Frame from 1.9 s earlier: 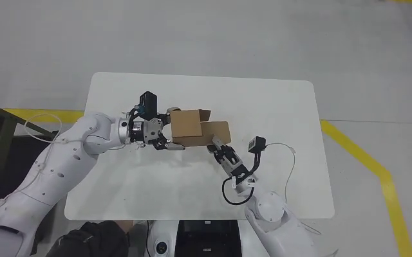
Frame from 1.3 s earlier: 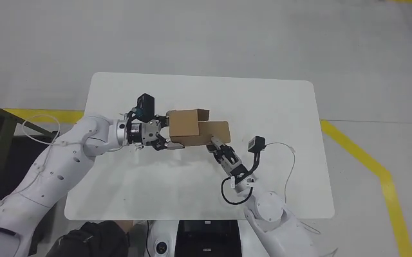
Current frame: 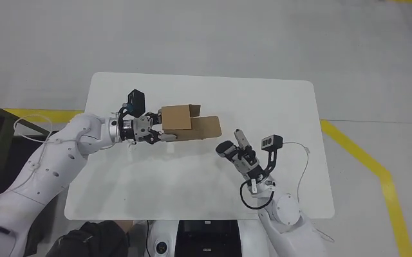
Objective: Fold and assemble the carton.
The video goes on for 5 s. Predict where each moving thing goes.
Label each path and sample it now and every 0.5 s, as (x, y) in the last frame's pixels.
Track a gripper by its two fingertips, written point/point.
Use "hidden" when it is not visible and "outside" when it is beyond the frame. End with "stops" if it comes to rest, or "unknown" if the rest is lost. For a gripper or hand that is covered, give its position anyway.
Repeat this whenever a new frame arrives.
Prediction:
brown cardboard carton: (188, 124) (194, 135) (194, 144) (193, 147) (191, 149) (191, 154) (195, 160) (202, 157) (202, 157) (201, 157) (196, 157)
robot's left gripper: (173, 113)/(176, 139) (181, 121)/(182, 152) (183, 128)/(182, 162) (180, 126)/(179, 161) (179, 128)/(177, 163) (178, 128)/(174, 169) (177, 128)/(174, 168) (170, 119)/(169, 157) (165, 111)/(165, 148) stops
robot's right gripper: (238, 131)/(220, 142) (225, 138)/(203, 148) (224, 136)/(202, 147) (227, 133)/(200, 148) (223, 130)/(195, 148) (214, 129)/(193, 146) (199, 134)/(191, 142) (218, 129)/(213, 133) (213, 143)/(226, 133) (214, 154)/(230, 137) (209, 153)/(217, 145)

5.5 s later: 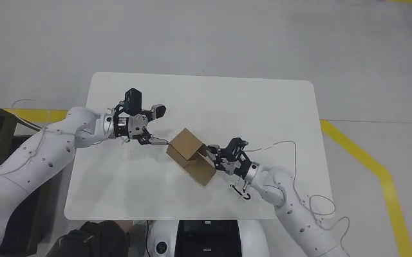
brown cardboard carton: (191, 156) (193, 149) (192, 147) (194, 143) (191, 148) (189, 151) (188, 152) (187, 153) (189, 152) (187, 150) (185, 154)
robot's left gripper: (165, 109)/(167, 146) (167, 114)/(165, 156) (167, 114)/(165, 156) (169, 116)/(167, 158) (175, 121)/(170, 164) (176, 126)/(170, 168) (177, 127)/(170, 168) (177, 129)/(169, 170) (178, 135)/(172, 165) (175, 132)/(170, 163) (174, 135)/(167, 167)
robot's right gripper: (205, 150)/(205, 150) (206, 140)/(206, 139) (206, 138)/(206, 138) (208, 134)/(208, 134) (199, 140)/(199, 139) (199, 139)/(199, 138) (198, 141)/(198, 141) (196, 142)/(196, 142) (195, 143)/(195, 142) (195, 151)/(206, 123) (206, 140)/(226, 110)

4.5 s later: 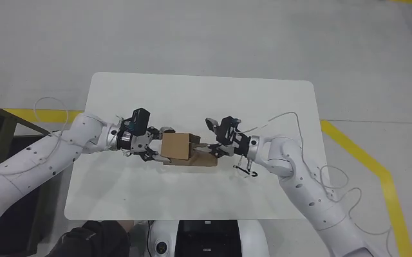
robot's right gripper: (195, 151)/(206, 123) (206, 140)/(226, 110) (195, 148)/(209, 123) (189, 152)/(204, 125) (202, 165)/(214, 130) (193, 162)/(199, 142) (189, 160)/(192, 149) (184, 162)/(187, 152) (194, 157)/(198, 146) (220, 144)/(223, 138) (226, 149)/(229, 147)

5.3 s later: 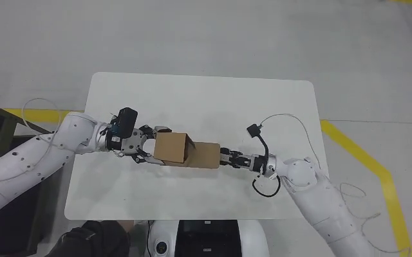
brown cardboard carton: (184, 152) (186, 154) (187, 155) (190, 153) (190, 151) (189, 147) stops
robot's right gripper: (215, 156)/(217, 155) (208, 155)/(208, 155) (204, 153)/(206, 151) (205, 149)/(208, 147) (217, 145)/(217, 145) (212, 149)/(212, 148) (216, 145)/(215, 144) (216, 143)/(216, 142) (226, 140)/(220, 141) (219, 149)/(219, 143) (214, 146)/(214, 146)

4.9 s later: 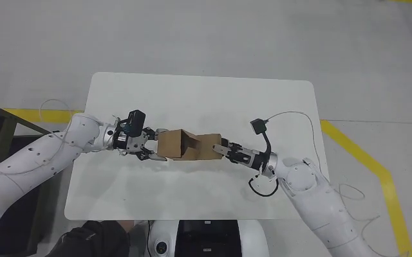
brown cardboard carton: (189, 145) (188, 145) (187, 141) (186, 136) (186, 137) (187, 138) (186, 134) (186, 140) (182, 143) stops
robot's left gripper: (171, 134)/(166, 161) (169, 127)/(161, 167) (168, 122)/(160, 166) (166, 115)/(161, 162) (170, 115)/(164, 158) (171, 120)/(167, 152) (169, 117)/(166, 149) (171, 123)/(167, 156) stops
robot's right gripper: (213, 147)/(214, 146) (214, 145)/(214, 145) (214, 142)/(214, 142) (215, 138)/(215, 138) (214, 139)/(214, 139) (213, 140)/(213, 140) (235, 133)/(224, 136) (214, 141)/(210, 141) (204, 141)/(205, 139) (200, 142)/(204, 138) (203, 146)/(206, 140)

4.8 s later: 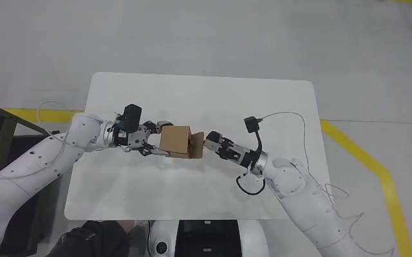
robot's right gripper: (204, 143)/(207, 138) (202, 146)/(203, 141) (206, 142)/(205, 141) (205, 142)/(203, 143) (202, 143)/(202, 143) (200, 143)/(199, 144) (198, 143)/(198, 143) (198, 141)/(199, 141) (197, 141)/(197, 141) (193, 151)/(194, 150) (194, 148)/(194, 148)

